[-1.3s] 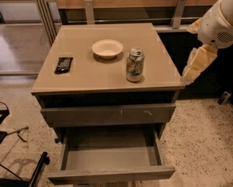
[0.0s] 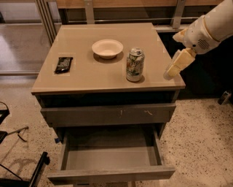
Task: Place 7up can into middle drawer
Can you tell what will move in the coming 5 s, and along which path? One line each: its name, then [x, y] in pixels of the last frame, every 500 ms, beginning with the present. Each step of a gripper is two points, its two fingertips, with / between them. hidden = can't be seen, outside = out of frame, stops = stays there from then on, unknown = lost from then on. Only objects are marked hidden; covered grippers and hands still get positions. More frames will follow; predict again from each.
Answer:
silver and green 7up can: [135, 65] [135, 65] [135, 65] [135, 65] [135, 65] [135, 65] [135, 65] [136, 66] [141, 69] [146, 72] [147, 73]
robot gripper with yellow fingers: [167, 77]/[174, 37] [157, 79]/[164, 44] [149, 78]/[157, 44] [142, 76]/[150, 43] [136, 77]/[143, 45] [131, 78]/[138, 48] [129, 74]/[135, 52] [129, 71]/[135, 55] [134, 74]/[140, 56] [139, 77]/[145, 58] [139, 79]/[145, 59]

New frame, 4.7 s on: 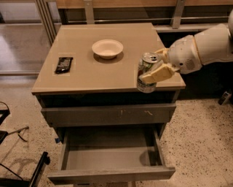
silver and green 7up can: [148, 73] [146, 73] [143, 89] [137, 112] [133, 123] [131, 133] [126, 145] [125, 149] [123, 151] [122, 151] [119, 150]
robot gripper with yellow fingers: [140, 78]/[147, 58] [138, 79]/[144, 59] [134, 95]/[141, 76] [129, 118]/[135, 100] [125, 129]/[131, 112] [124, 139]/[129, 122] [120, 152]/[124, 136] [118, 156]/[122, 140] [117, 159]/[121, 143] [116, 158]/[119, 143] [113, 158]/[116, 142]

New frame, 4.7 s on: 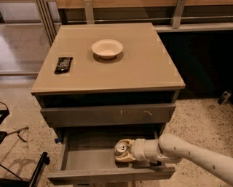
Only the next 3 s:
silver and green 7up can: [121, 150] [118, 150] [114, 150] [112, 151] [111, 151] stops
robot gripper with yellow fingers: [115, 158]/[118, 142] [112, 158]/[115, 142] [109, 157]/[111, 142] [107, 159]/[109, 143] [106, 159]/[108, 144] stops

